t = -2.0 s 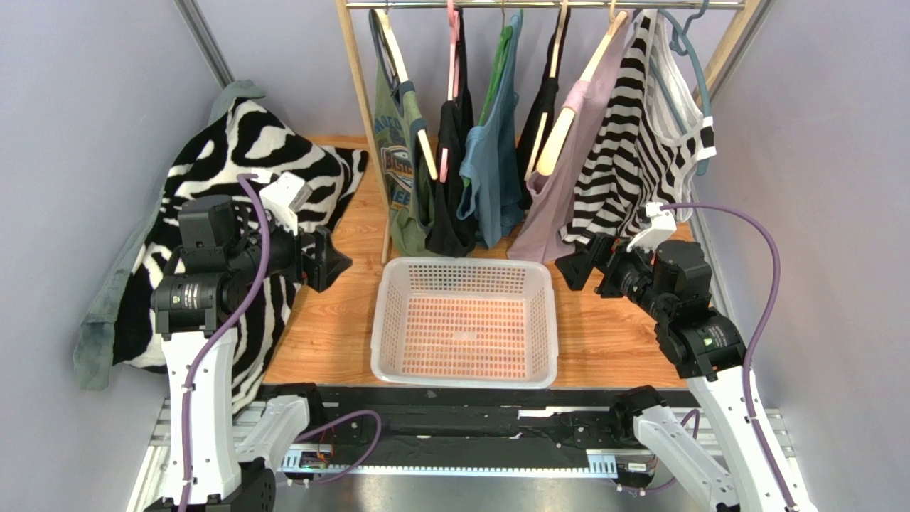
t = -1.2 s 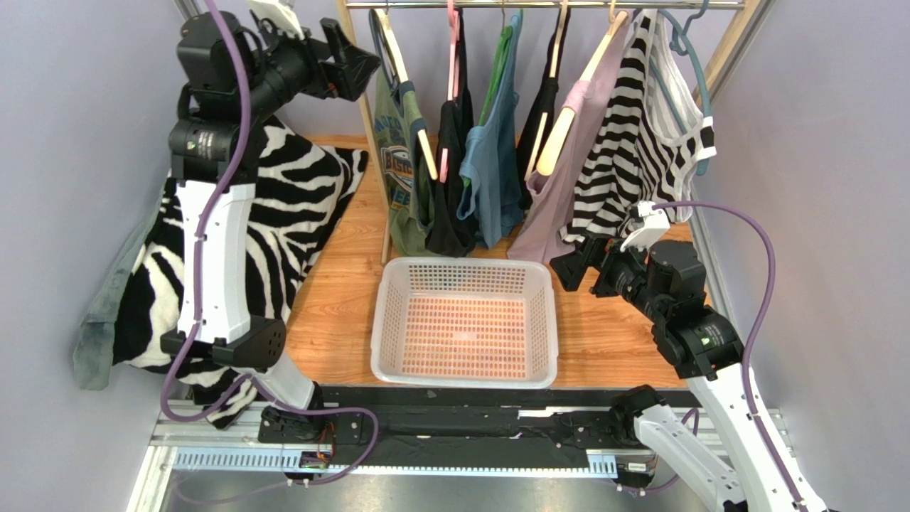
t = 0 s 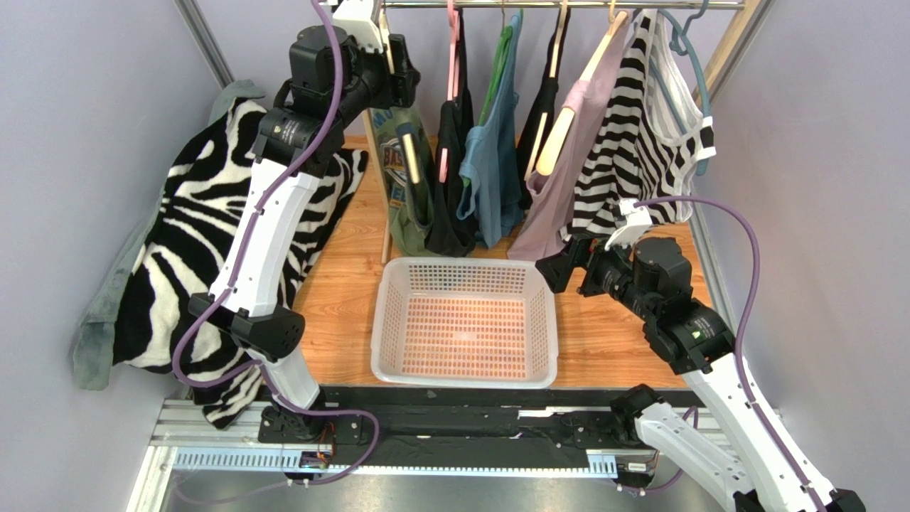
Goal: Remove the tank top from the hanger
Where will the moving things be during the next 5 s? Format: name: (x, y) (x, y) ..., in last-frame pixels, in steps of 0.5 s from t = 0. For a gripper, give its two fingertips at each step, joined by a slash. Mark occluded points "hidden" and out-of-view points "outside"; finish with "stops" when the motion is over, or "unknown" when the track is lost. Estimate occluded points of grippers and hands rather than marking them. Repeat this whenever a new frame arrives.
green tank top: (405, 156) (403, 141) (402, 139) (406, 137) (398, 140) (363, 184) (332, 182) (368, 321) (372, 331) stops
cream hanger: (400, 92) (382, 86) (378, 83) (381, 80) (369, 79) (326, 135) (260, 126) (370, 344) (382, 356) stops
robot's left gripper: (384, 71)/(418, 74) (379, 69)/(387, 70) (378, 66)/(386, 67) (382, 54)/(390, 56) (372, 41)/(381, 43) (331, 119)/(339, 122) (229, 111)/(239, 119) (103, 152)/(103, 152) (384, 228)/(393, 245) (390, 308)/(384, 345) (396, 354)/(385, 381)
robot's right gripper: (536, 262)/(571, 261) (537, 262)/(570, 260) (539, 260)/(568, 260) (539, 262)/(562, 260) (539, 263)/(561, 261) (539, 266)/(560, 265) (550, 266)/(569, 264) (551, 268)/(570, 265) (521, 287)/(551, 275) (499, 300)/(532, 283) (502, 289)/(538, 274)

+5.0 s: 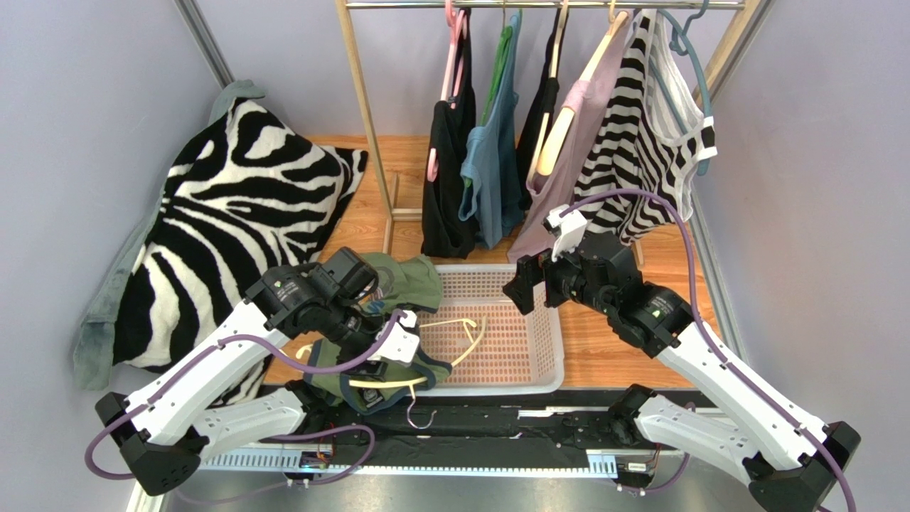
green tank top: (373, 331) (373, 331) (373, 331) (374, 324) (394, 286) (392, 258) (397, 236) (380, 197) (398, 196) (470, 252) (464, 261)
cream hanger: (382, 356) (382, 356) (382, 356) (406, 364) (431, 257) (411, 194) (416, 166) (398, 105) (403, 74) (495, 119) (486, 129)
white plastic basket: (469, 330) (469, 330) (469, 330) (473, 341) (472, 341) (472, 341) (472, 341) (476, 345) (478, 348) (478, 347) (477, 338)
robot's left gripper: (396, 357)/(385, 382) (399, 376)/(386, 397) (391, 377)/(373, 411) (378, 378)/(377, 381) (406, 285)/(405, 290) (417, 170)/(419, 175) (428, 195)/(429, 201) (306, 91)/(313, 98) (335, 62)/(344, 70) (400, 92)/(405, 97) (397, 111)/(401, 116)
robot's right gripper: (503, 288)/(539, 273) (512, 277)/(550, 265) (520, 274)/(559, 262) (521, 273)/(560, 262) (523, 273)/(562, 261) (537, 272)/(574, 260) (537, 272)/(574, 261) (536, 271)/(572, 260) (528, 281)/(563, 270) (509, 294)/(529, 292) (481, 302)/(484, 302)

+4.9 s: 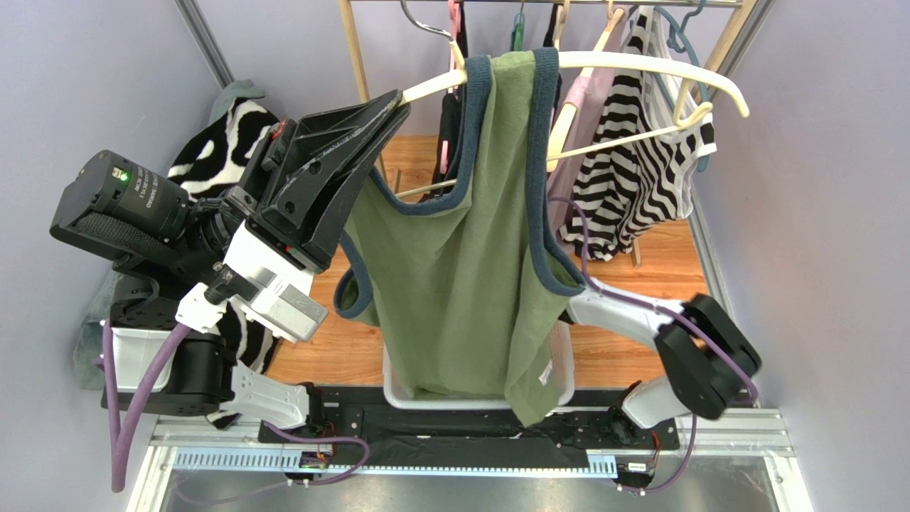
green tank top: (465, 260) (459, 263) (461, 265) (447, 290) (442, 314) (446, 327) (447, 337) stops
cream hanger: (488, 125) (481, 139) (478, 144) (464, 196) (461, 251) (475, 286) (478, 323) (476, 346) stops
white plastic basket: (478, 343) (475, 322) (475, 320) (480, 323) stops
robot's left gripper: (400, 106)/(404, 110) (408, 124)/(411, 128) (413, 132)/(415, 135) (377, 168)/(379, 170) (450, 229)/(450, 231) (449, 235)/(449, 237) (458, 256)/(458, 256) (441, 292)/(441, 292) (407, 245)/(407, 245) (409, 258)/(409, 258) (408, 248)/(408, 248)
robot's right gripper: (486, 308)/(489, 308) (472, 270)/(473, 271) (515, 269)/(515, 269) (543, 273)/(546, 275) (551, 262)/(560, 266) (556, 270)/(574, 271) (555, 246)/(585, 231) (497, 304)/(516, 278) (459, 364)/(472, 337) (440, 375)/(450, 356) (450, 375)/(456, 365)

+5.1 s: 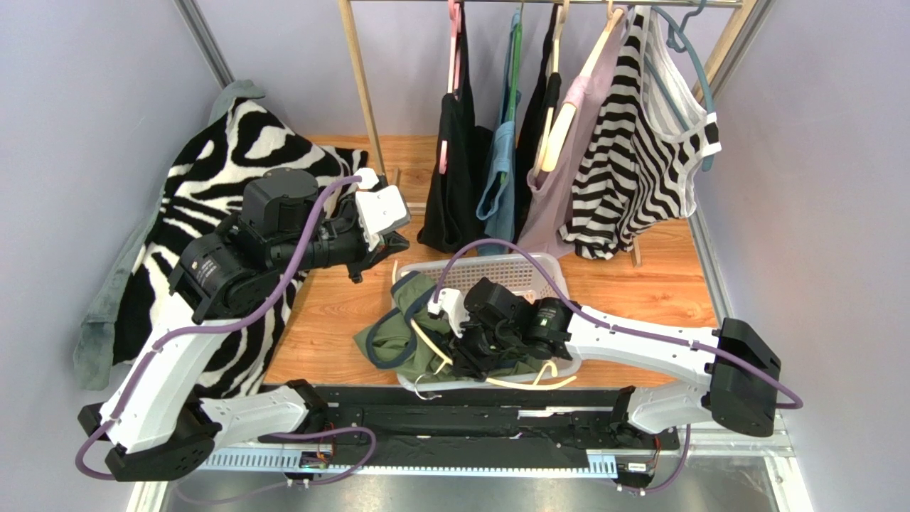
green tank top: (446, 336) (441, 326) (440, 318) (444, 320) (444, 327) (445, 334) (450, 322) (451, 315) (451, 305) stops
cream hanger: (476, 341) (476, 321) (477, 306) (475, 309) (465, 313) (458, 314) (452, 275) (448, 270) (447, 257) (446, 257) (440, 261)
robot's left gripper: (409, 244)/(409, 244) (409, 247)/(411, 253) (382, 260)/(382, 277) (423, 255)/(407, 313) (427, 268)/(408, 323) (424, 285)/(421, 293) (425, 269)/(424, 275) (426, 261)/(426, 268) (427, 247)/(428, 254) (428, 248)/(430, 254) (418, 248)/(420, 255)
robot's right gripper: (454, 375)/(458, 368) (454, 347)/(454, 347) (486, 326)/(486, 325) (477, 342)/(477, 342) (471, 343)/(471, 343) (472, 343)/(472, 342) (487, 290)/(490, 283) (539, 247)/(560, 233) (527, 275)/(544, 264) (505, 265)/(515, 258) (534, 261)/(534, 261)

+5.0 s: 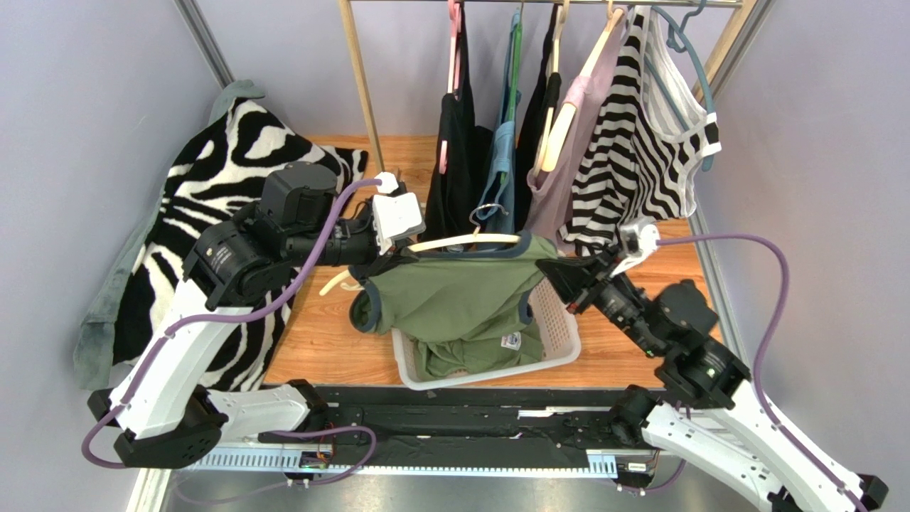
green tank top: (452, 304) (461, 303) (456, 302) (449, 307) (451, 320) (451, 321) (453, 324) (456, 323) (460, 318) (464, 323) (466, 323)
cream hanger: (439, 262) (437, 252) (427, 251) (422, 261) (432, 280) (433, 282) (433, 284) (442, 283) (460, 282) (466, 289) (469, 288)
robot's left gripper: (417, 249)/(419, 255) (412, 247)/(413, 253) (404, 243)/(405, 250) (401, 249)/(403, 255) (415, 270)/(415, 277) (413, 274)/(413, 281) (413, 275)/(412, 282) (421, 249)/(416, 305) (383, 248)/(386, 292) (389, 253)/(390, 259) (370, 227)/(375, 271)
robot's right gripper: (538, 261)/(538, 261) (575, 241)/(575, 241) (564, 256)/(564, 256) (580, 251)/(598, 243) (529, 267)/(535, 246) (508, 283)/(510, 270) (504, 293)/(505, 282) (505, 290)/(505, 287) (518, 292)/(519, 289) (523, 295)/(523, 292) (526, 298)/(527, 295)

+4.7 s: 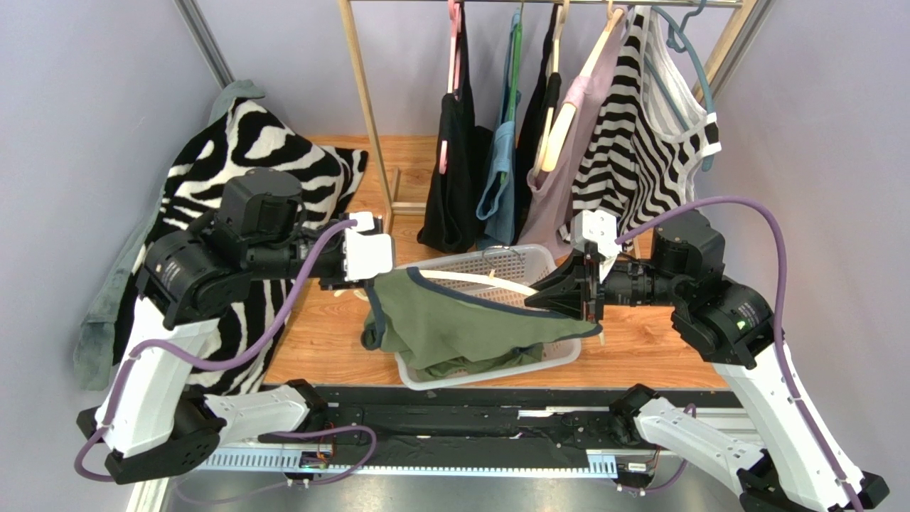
green tank top: (466, 326) (466, 320) (465, 317) (465, 321) (466, 321) (463, 319) (458, 317) (457, 313) (451, 309) stops
cream hanger: (469, 292) (469, 285) (469, 279) (464, 280) (455, 275) (442, 273) (431, 273) (428, 268) (413, 266) (411, 256) (412, 257)
robot's left gripper: (387, 242)/(389, 271) (378, 218)/(382, 276) (406, 248)/(405, 264) (437, 263)/(434, 279) (457, 261)/(453, 277) (457, 267)/(456, 272) (449, 273)/(448, 275) (446, 249)/(447, 254) (431, 250)/(432, 255) (428, 236)/(429, 241) (430, 238)/(431, 244)
robot's right gripper: (526, 299)/(526, 296) (526, 296)/(527, 293) (527, 292)/(527, 289) (515, 285)/(516, 282) (501, 278)/(501, 275) (501, 281)/(502, 278) (481, 285)/(481, 282) (526, 249)/(541, 236) (542, 272)/(561, 268) (526, 296)/(541, 291) (525, 287)/(525, 287)

